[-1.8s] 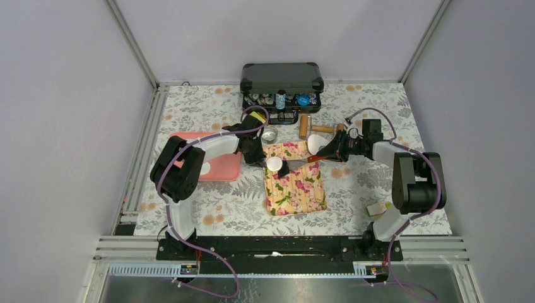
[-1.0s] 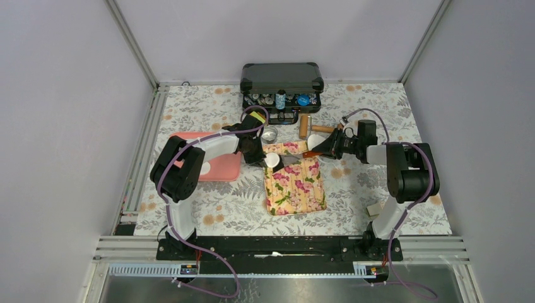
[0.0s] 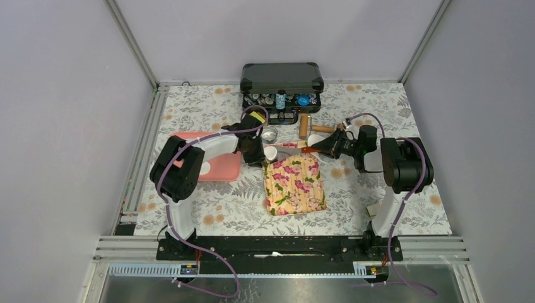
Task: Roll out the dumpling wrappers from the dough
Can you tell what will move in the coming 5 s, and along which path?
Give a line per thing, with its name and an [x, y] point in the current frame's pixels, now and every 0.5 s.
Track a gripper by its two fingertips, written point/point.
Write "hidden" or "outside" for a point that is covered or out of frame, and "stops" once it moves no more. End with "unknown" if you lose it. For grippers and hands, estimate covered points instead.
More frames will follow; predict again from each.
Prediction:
round white dough wrapper: [270, 153] [270, 154] [271, 152] [270, 152] [269, 152] [269, 151] [270, 150] [272, 150] [273, 149] [273, 146] [275, 142]
robot's left gripper: [262, 166]/[266, 164] [264, 165]/[266, 165] [267, 161]/[272, 160] [257, 151]/[262, 149] [256, 144]/[256, 144] [259, 149]/[259, 149] [262, 151]/[262, 151] [264, 152]/[264, 152] [265, 153]/[265, 153] [264, 147]/[264, 147] [255, 143]/[255, 143]

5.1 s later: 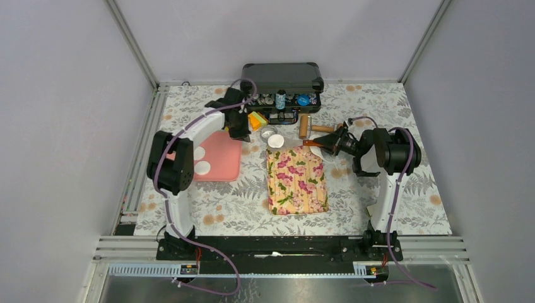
round white dough wrapper: [276, 141] [254, 142] [232, 143] [218, 145] [220, 146] [222, 141] [221, 137] [225, 133] [218, 140] [213, 144] [211, 145]
metal scraper with wooden handle: [298, 143] [274, 142] [250, 141] [235, 140] [236, 139] [237, 133] [234, 128] [237, 125] [239, 133] [239, 135] [242, 130]
robot's left gripper: [248, 140]/[249, 140] [179, 126]/[195, 118] [150, 153]/[167, 139] [154, 159]/[170, 145] stops
robot's right gripper: [313, 140]/[313, 141] [300, 130]/[300, 131] [264, 123]/[265, 123] [251, 130]/[252, 131] [252, 131]/[253, 132] [253, 124]/[254, 125] [244, 119]/[246, 119] [249, 118]/[251, 117] [249, 129]/[251, 129] [253, 132]/[255, 132] [254, 126]/[255, 126]

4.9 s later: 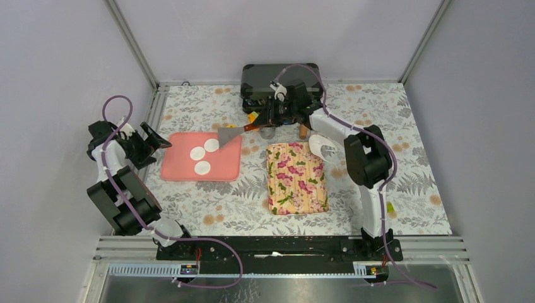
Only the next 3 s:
metal scraper with wooden handle: [238, 131] [271, 130] [321, 135] [379, 143] [375, 154] stops
robot's left gripper: [156, 159]/[170, 144] [157, 159]/[171, 144] [162, 153]/[179, 141] [168, 153]/[188, 149] [168, 157]/[190, 155] [162, 160]/[187, 163] [195, 153]/[217, 168]
robot's right gripper: [253, 125]/[254, 126] [269, 132]/[270, 133] [371, 131]/[372, 133] [393, 145]/[395, 148] [385, 155]/[398, 170] [392, 163]/[415, 167] [344, 163]/[361, 151]

